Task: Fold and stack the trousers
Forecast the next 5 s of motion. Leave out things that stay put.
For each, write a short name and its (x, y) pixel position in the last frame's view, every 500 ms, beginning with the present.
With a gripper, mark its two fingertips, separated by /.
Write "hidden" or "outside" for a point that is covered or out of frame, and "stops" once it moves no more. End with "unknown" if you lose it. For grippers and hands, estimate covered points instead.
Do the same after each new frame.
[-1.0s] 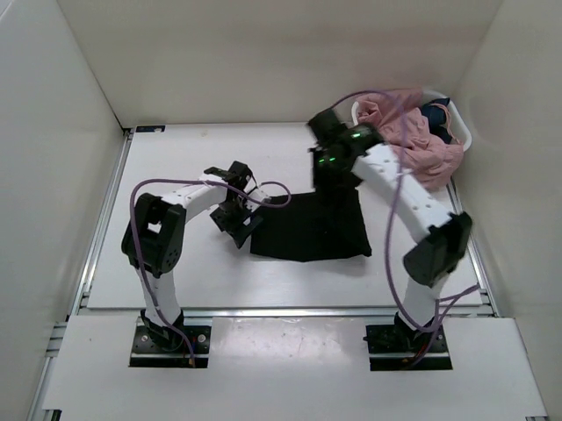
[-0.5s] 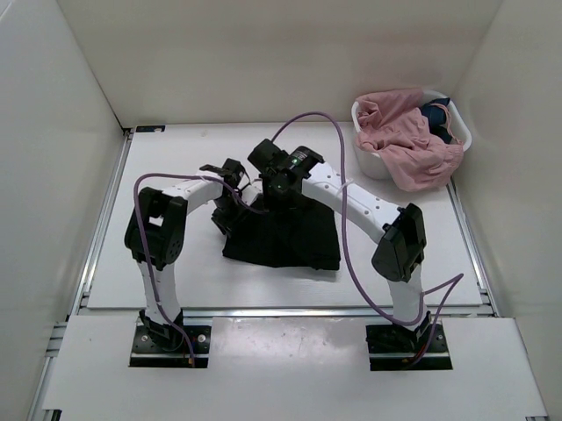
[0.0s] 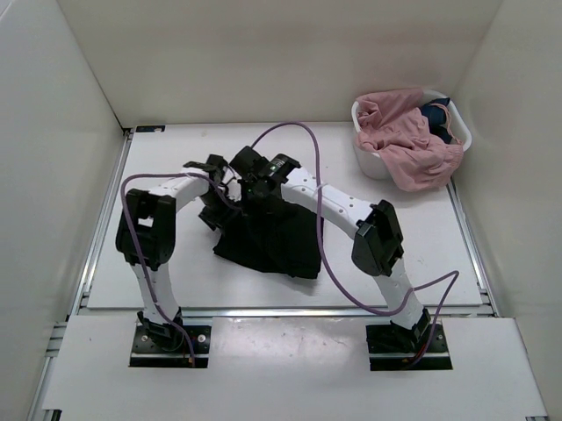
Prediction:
black trousers: (272, 236) (268, 237) (270, 238) (271, 235) (271, 235) (270, 236) (270, 236) (271, 236) (256, 244) (248, 241) (248, 245)
robot's left gripper: (215, 230)/(228, 237) (195, 240)/(210, 245) (181, 205)/(199, 212) (223, 216)/(238, 228) (224, 244)/(238, 256) (230, 228)/(244, 240) (227, 228)/(241, 236) (242, 231)/(242, 231) (211, 253)/(211, 253) (204, 245)/(208, 247) (204, 251)/(207, 253)
robot's right gripper: (247, 220)/(247, 220) (230, 225)/(247, 224) (230, 244)/(254, 234) (300, 231)/(305, 232) (308, 237)/(312, 237) (308, 228)/(333, 232) (313, 244)/(336, 250) (314, 250)/(338, 257) (310, 244)/(335, 250) (301, 238)/(304, 238) (278, 259)/(278, 259)

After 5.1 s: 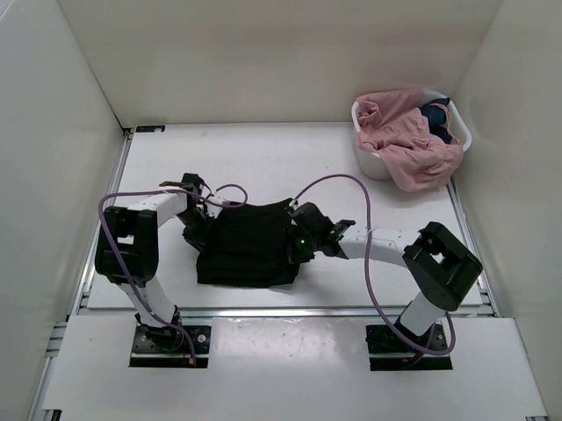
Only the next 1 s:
robot's left gripper: (205, 253)/(207, 253) (197, 249)/(211, 254) (171, 201)/(196, 212)
robot's right gripper: (281, 263)/(281, 263) (280, 263)/(286, 262) (291, 195)/(321, 192)

